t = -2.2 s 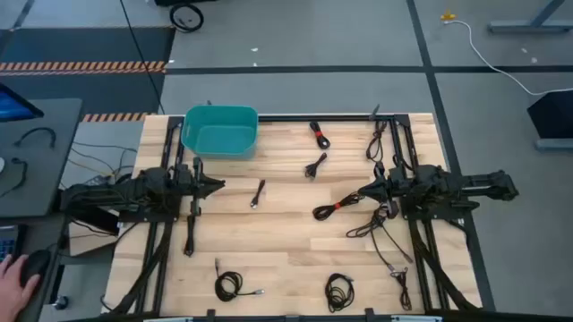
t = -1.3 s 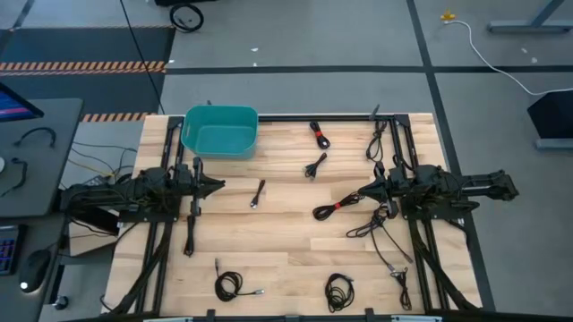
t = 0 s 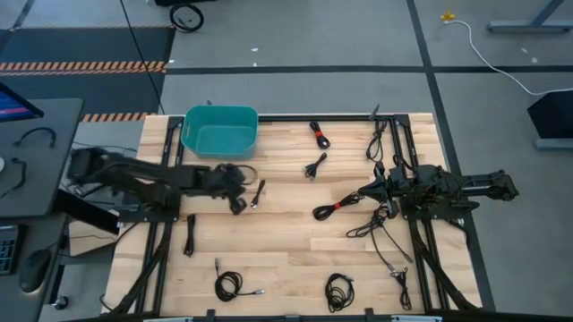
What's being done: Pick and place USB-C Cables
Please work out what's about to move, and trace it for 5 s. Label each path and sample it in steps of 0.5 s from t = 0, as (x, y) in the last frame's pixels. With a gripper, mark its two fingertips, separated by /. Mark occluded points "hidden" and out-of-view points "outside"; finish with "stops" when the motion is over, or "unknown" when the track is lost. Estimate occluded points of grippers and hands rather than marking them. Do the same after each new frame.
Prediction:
short black cable bundle: (258, 194) (258, 194) (259, 194) hidden hidden hidden hidden hidden (246, 141) stops
robot's left gripper: (246, 189)/(247, 189) (259, 187)/(267, 194) (262, 197)/(262, 198) (244, 142)/(245, 142) (239, 127)/(240, 127) (242, 133)/(248, 134) (244, 129)/(252, 135) (252, 228)/(251, 239) (225, 277)/(227, 289) (228, 273)/(230, 283) (213, 241)/(214, 241)

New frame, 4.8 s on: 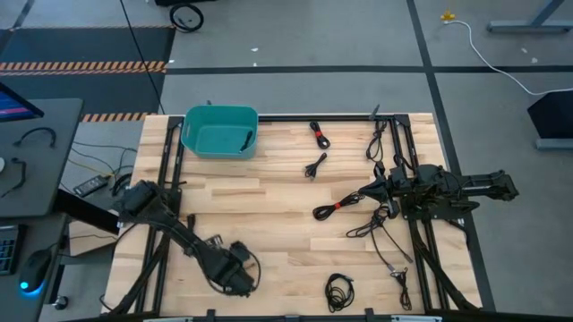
coiled black cable with silver plugs: hidden (225, 183) (222, 137) stops
long black cable bundle with red strap: (338, 206) (338, 206) (338, 206) (338, 206) (338, 206) (338, 206) (338, 206) (338, 206) (336, 206) (315, 197) (248, 164)
robot's left gripper: (224, 264)/(224, 265) (214, 178)/(214, 178) (212, 125)/(213, 126) (208, 130)/(210, 132) (199, 121)/(206, 128) (228, 157)/(234, 163) (263, 200)/(269, 206) (326, 215)/(330, 224) (329, 202)/(333, 213) (311, 202)/(312, 204) (227, 162)/(230, 164)

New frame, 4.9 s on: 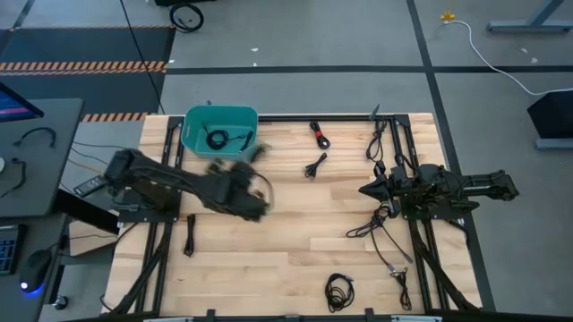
long black cable bundle with red strap: (248, 164) hidden hidden hidden (234, 139) stops
robot's left gripper: (242, 171)/(244, 173) (216, 145)/(219, 146) (231, 135)/(234, 136) (230, 128)/(242, 133) (264, 181)/(270, 192) (283, 210)/(287, 220) (290, 210)/(295, 219) (291, 201)/(296, 210) (290, 202)/(296, 210) (287, 218)/(292, 227) (277, 228)/(282, 237)
robot's right gripper: (359, 190)/(359, 189) (359, 190)/(359, 189) (359, 190)/(359, 189) (359, 190)/(359, 189) (359, 190)/(359, 189) (362, 187)/(362, 186) (366, 210)/(365, 209) (355, 230)/(354, 228) (343, 274)/(338, 266) (340, 293)/(336, 278) (336, 278)/(336, 272)

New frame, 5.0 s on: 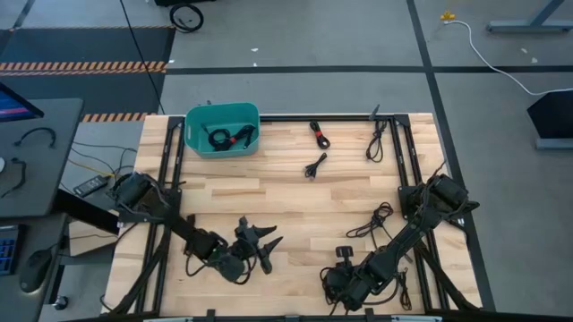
coiled black cable: (337, 288) (304, 253) (283, 224) (287, 222) (277, 209) (249, 179) (225, 136) (219, 129) (217, 131) stops
robot's left gripper: (277, 228)/(282, 237) (272, 242)/(276, 253) (288, 232)/(289, 243) (284, 211)/(285, 220) (282, 217)/(283, 217) (235, 166)/(235, 166) (210, 121)/(210, 121) (205, 119)/(211, 124) (209, 114)/(217, 122) (253, 172)/(256, 179) (275, 230)/(277, 237)
robot's right gripper: (336, 278)/(336, 272) (300, 246)/(300, 246) (283, 219)/(283, 219) (284, 218)/(284, 218) (289, 215)/(287, 209) (306, 189)/(309, 182) (315, 196)/(316, 190) (317, 213)/(317, 207) (322, 216)/(323, 208) (335, 228)/(335, 221) (368, 232)/(368, 224)

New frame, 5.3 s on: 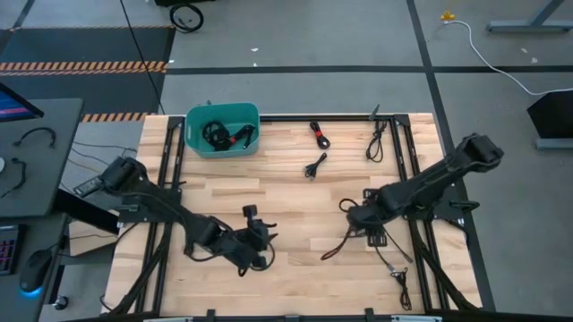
loosely tied black cable with long ends: (376, 230) (355, 229) (319, 227) (292, 227) (292, 226) (296, 222) (262, 195) (232, 111) (229, 117) (226, 122) (224, 127)
robot's left gripper: (277, 226)/(278, 233) (277, 219)/(279, 225) (274, 221)/(276, 227) (285, 215)/(287, 225) (291, 215)/(292, 232) (295, 220)/(295, 225) (263, 196)/(264, 198) (233, 122)/(235, 124) (229, 136)/(232, 137) (215, 131)/(226, 136) (216, 168)/(226, 175)
robot's right gripper: (371, 231)/(370, 218) (375, 227)/(374, 221) (311, 223)/(311, 222) (286, 222)/(285, 220) (286, 221)/(285, 219) (287, 224)/(284, 215) (300, 201)/(301, 185) (306, 211)/(307, 199) stops

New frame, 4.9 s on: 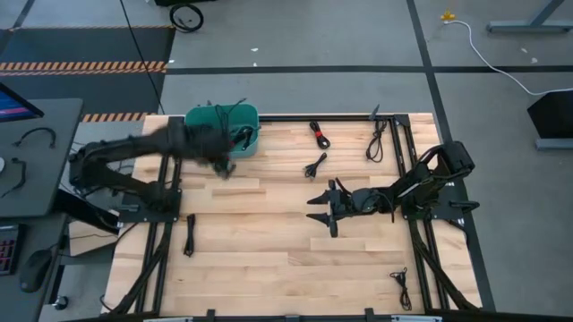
slim folded black cable: (190, 235) (190, 235) (190, 235) (190, 235) (198, 232) (222, 216) (247, 173) (240, 130) (233, 124) (237, 131) (240, 135)
robot's left gripper: (214, 151)/(225, 159) (210, 232)/(218, 236) (196, 248)/(208, 249) (186, 240)/(195, 241) (192, 238)/(195, 239) (223, 229)/(226, 231) (247, 180)/(249, 182) (242, 118)/(244, 119) (234, 138)/(237, 138) (235, 130)/(244, 133) (262, 147)/(269, 156)
robot's right gripper: (306, 215)/(306, 203) (306, 215)/(306, 203) (306, 213)/(306, 201) (306, 213)/(306, 201) (305, 206)/(306, 194) (304, 200)/(307, 189) (305, 208)/(307, 198) (309, 218)/(310, 208) (309, 217)/(311, 208) (310, 214)/(312, 205) (318, 216)/(320, 208)

